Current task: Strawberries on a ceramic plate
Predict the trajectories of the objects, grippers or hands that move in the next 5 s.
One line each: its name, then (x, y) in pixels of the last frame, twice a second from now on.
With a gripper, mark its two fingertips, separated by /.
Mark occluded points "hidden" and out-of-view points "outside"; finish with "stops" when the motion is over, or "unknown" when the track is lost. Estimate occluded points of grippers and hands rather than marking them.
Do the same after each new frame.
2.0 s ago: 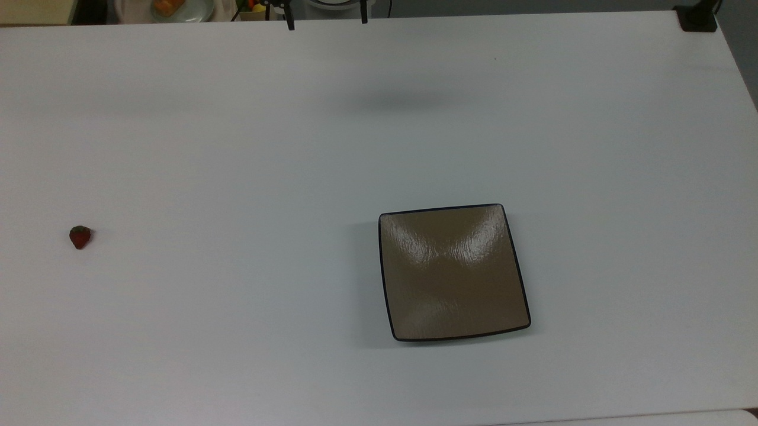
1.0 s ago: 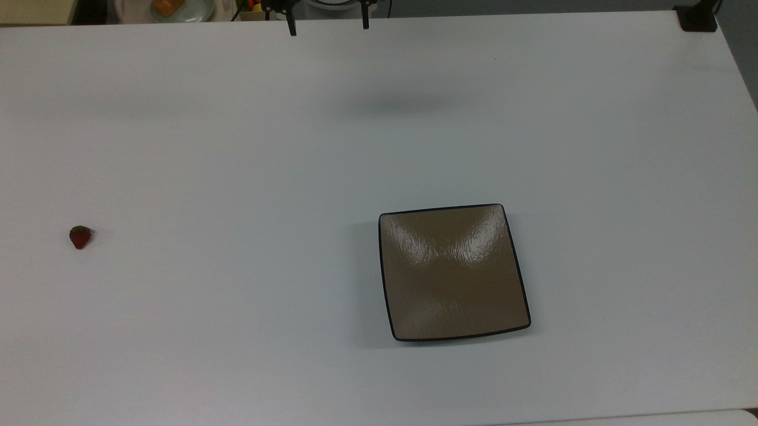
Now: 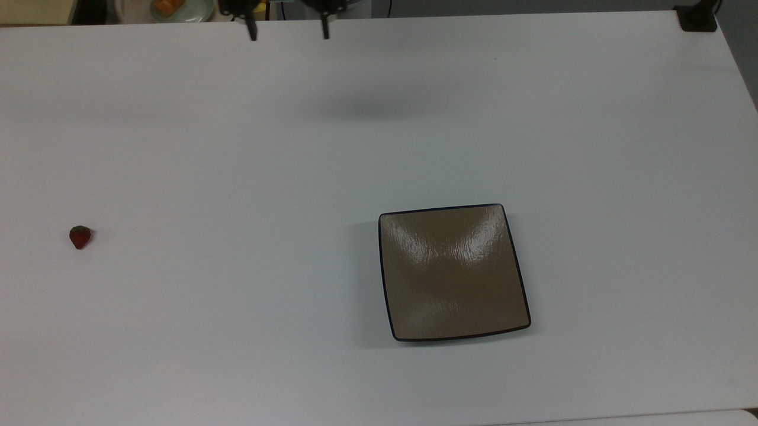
gripper: (258, 37)/(324, 35) (208, 54)/(273, 58) (176, 80)/(240, 88) (148, 106)/(208, 118) (105, 141)/(162, 158) (62, 173)/(115, 195) (56, 205)/(105, 227) (55, 217)/(100, 241) (69, 233)/(101, 250) (76, 241)/(91, 249) (63, 240)/(78, 248)

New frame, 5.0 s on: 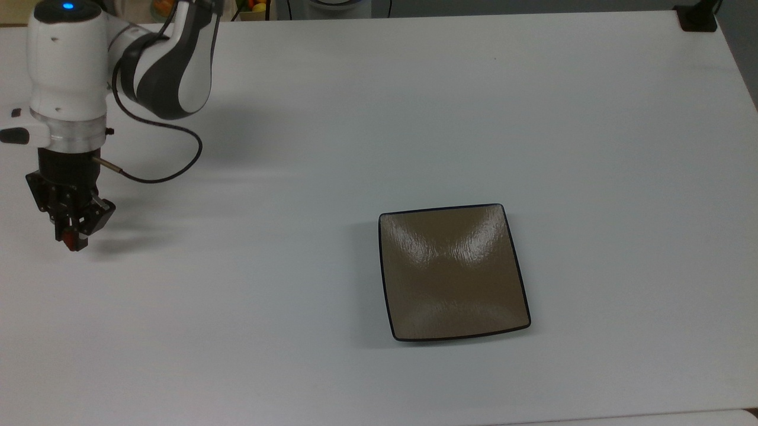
red strawberry: (71, 237) (101, 212) (179, 179) (296, 162) (367, 182) (397, 217) (428, 246) (446, 257) (458, 262) stops
gripper: (64, 239)/(79, 247) (87, 215)/(105, 222) (158, 175)/(178, 179) (278, 164)/(300, 164) (354, 190)/(376, 189) (385, 223)/(406, 222) (419, 254)/(438, 253) (425, 267)/(455, 264) (414, 262)/(471, 256) (386, 185)/(447, 180) (327, 65)/(391, 64)

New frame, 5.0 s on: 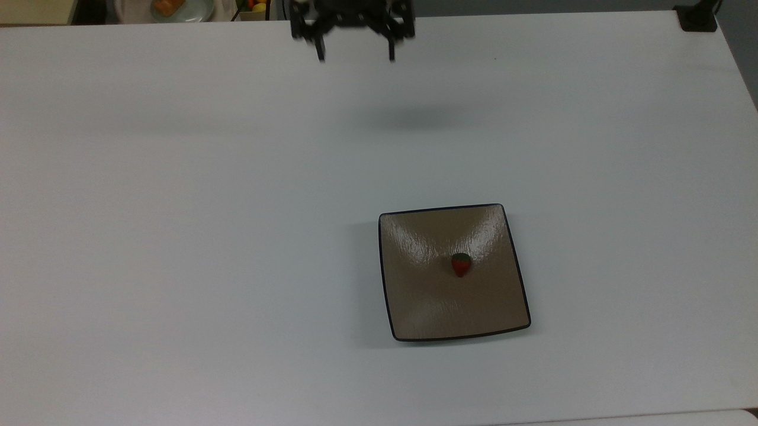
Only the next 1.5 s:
gripper: (324, 56)/(387, 56) (288, 16)/(351, 21) (291, 37)/(355, 38) (294, 54)/(360, 53)

